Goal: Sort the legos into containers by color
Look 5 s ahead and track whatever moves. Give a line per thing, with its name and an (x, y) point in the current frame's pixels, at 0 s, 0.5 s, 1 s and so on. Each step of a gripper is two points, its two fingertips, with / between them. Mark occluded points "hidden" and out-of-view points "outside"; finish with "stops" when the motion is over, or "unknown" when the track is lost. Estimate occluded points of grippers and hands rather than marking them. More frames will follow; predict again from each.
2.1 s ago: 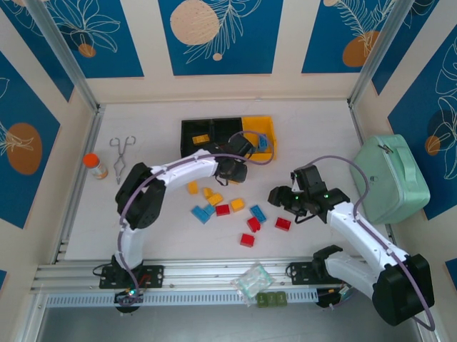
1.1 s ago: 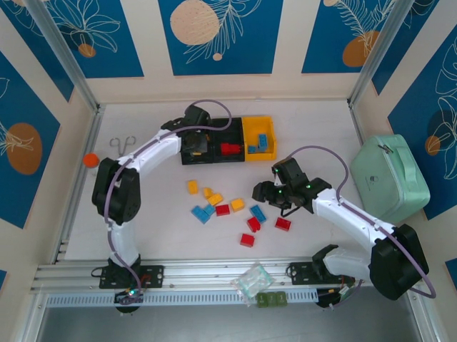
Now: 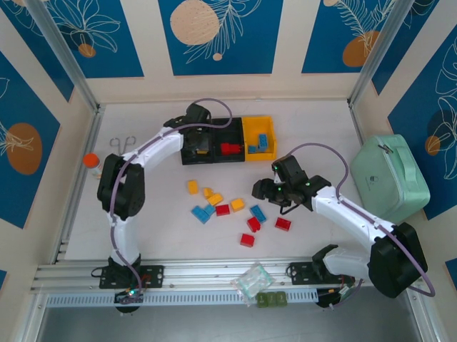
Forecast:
long blue lego brick: (258, 214) (258, 214) (258, 214) (258, 213) (261, 202) (261, 169) (258, 154) (255, 139) stops
robot's left gripper: (190, 144)/(205, 144) (191, 166)/(206, 165) (199, 196)/(212, 196) (197, 203)/(211, 202) (201, 203)/(215, 202) (205, 198)/(218, 197) (206, 192)/(219, 191) (202, 194)/(216, 192) (197, 195)/(211, 194) (184, 197)/(201, 195) (183, 191)/(200, 189)
robot's right gripper: (256, 193)/(270, 197) (258, 196)/(273, 198) (252, 207)/(267, 206) (252, 209)/(263, 208) (255, 197)/(262, 196) (258, 157)/(264, 157) (256, 135)/(262, 136) (251, 132)/(259, 133) (253, 137)/(264, 138) (250, 158)/(262, 159) (242, 190)/(256, 189)

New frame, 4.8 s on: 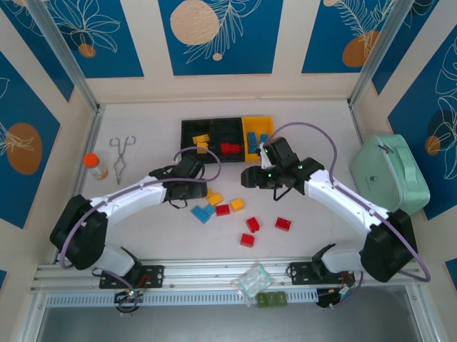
yellow lego brick: (237, 204) (237, 204) (237, 204) (237, 204) (237, 204) (237, 204) (237, 204) (237, 204) (238, 205) (238, 203) (224, 181)
robot's left gripper: (184, 191)/(201, 189) (182, 190)/(198, 188) (187, 186)/(194, 186) (185, 155)/(192, 154) (190, 141)/(196, 141) (189, 146)/(197, 146) (187, 145)/(198, 144) (184, 156)/(197, 154) (179, 188)/(192, 186) (178, 196)/(191, 192) (174, 201)/(186, 197)
robot's right gripper: (245, 180)/(258, 180) (240, 191)/(253, 191) (236, 194)/(249, 194) (235, 193)/(248, 193) (234, 192)/(248, 193) (235, 192)/(248, 193) (236, 192)/(249, 193) (237, 197)/(252, 197) (231, 203)/(246, 201) (236, 203)/(246, 202) (221, 176)/(230, 174)

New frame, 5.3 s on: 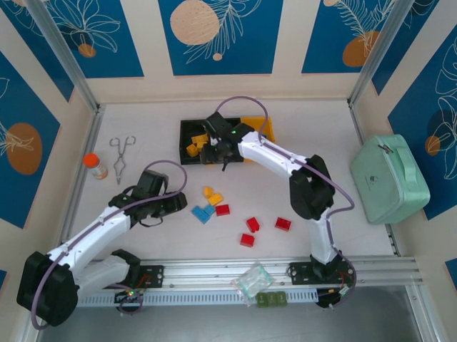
yellow lego brick: (211, 160) (208, 154) (205, 148) (202, 142) stops
red lego brick: (253, 224) (253, 224) (253, 224) (253, 224) (253, 225) (253, 225) (253, 223) (249, 212) (238, 178) (233, 143) (232, 140)
robot's left gripper: (171, 207)/(184, 202) (169, 211)/(182, 206) (169, 212)/(182, 207) (170, 212)/(183, 206) (179, 212)/(192, 207) (196, 218)/(209, 216) (197, 218)/(210, 217) (197, 217)/(209, 215) (192, 211)/(205, 209) stops
robot's right gripper: (208, 160)/(218, 159) (198, 139)/(207, 139) (197, 134)/(209, 134) (205, 143)/(218, 142) (223, 167)/(237, 165) (243, 209)/(259, 207) (247, 224)/(260, 222) (246, 212)/(254, 211) (234, 175)/(241, 174) (228, 145)/(235, 145) (229, 138)/(236, 137)

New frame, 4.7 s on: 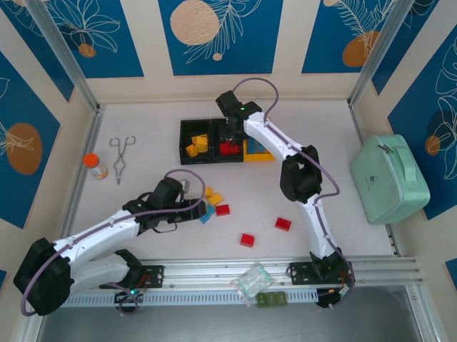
red lego brick: (283, 224) (283, 224) (283, 224) (283, 224) (283, 224) (283, 224) (274, 211) (251, 177) (234, 148) (228, 140) (226, 139)
robot's left gripper: (191, 212)/(204, 209) (191, 213)/(204, 210) (191, 214)/(204, 210) (191, 214)/(204, 211) (206, 211)/(220, 211) (217, 215)/(230, 216) (216, 215)/(230, 216) (199, 210)/(213, 210) (191, 213)/(206, 211) (189, 215)/(204, 213) (188, 217)/(203, 215)
robot's right gripper: (227, 138)/(235, 138) (228, 138)/(237, 137) (227, 139)/(238, 138) (234, 145)/(247, 144) (264, 184)/(284, 187) (277, 219)/(297, 227) (273, 216)/(285, 220) (247, 178)/(258, 180) (228, 146)/(240, 148) (223, 135)/(234, 138) (219, 136)/(232, 140)

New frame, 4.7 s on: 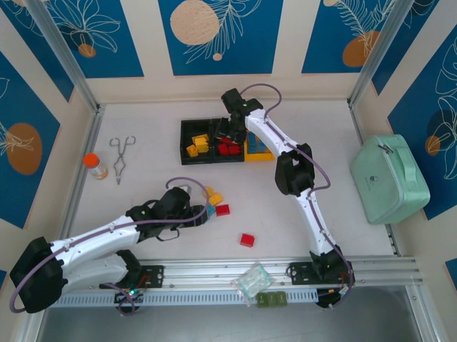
robot's left gripper: (189, 215)/(204, 213) (188, 217)/(203, 215) (187, 217)/(202, 215) (190, 205)/(206, 203) (201, 191)/(218, 190) (202, 190)/(216, 190) (206, 190)/(213, 190) (200, 181)/(207, 181) (192, 141)/(199, 140) (190, 131)/(197, 131) (192, 128)/(201, 128)
robot's right gripper: (222, 137)/(232, 140) (219, 136)/(232, 140) (221, 139)/(235, 142) (240, 167)/(254, 170) (263, 199)/(277, 203) (264, 203)/(278, 208) (263, 205)/(276, 210) (257, 207)/(271, 211) (248, 206)/(262, 210) stops

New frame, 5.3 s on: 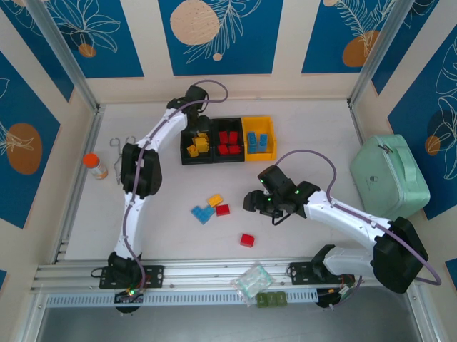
red lego brick: (247, 240) (247, 240) (247, 239) (246, 237) (244, 217) (240, 173) (237, 154) (234, 151) (231, 148) stops
robot's left gripper: (191, 130)/(203, 129) (187, 136)/(201, 134) (190, 173)/(203, 171) (186, 202)/(200, 200) (191, 203)/(205, 201) (194, 207)/(208, 205) (192, 210)/(206, 207) (191, 213)/(204, 210) (190, 213)/(204, 211) (191, 215)/(205, 213) (187, 216)/(202, 213)
robot's right gripper: (248, 206)/(262, 209) (246, 210)/(265, 213) (242, 228)/(262, 230) (243, 237)/(255, 238) (241, 216)/(251, 217) (239, 167)/(249, 168) (232, 140)/(241, 142) (231, 137)/(241, 138) (229, 137)/(243, 138) (236, 146)/(251, 147) (229, 192)/(247, 190)

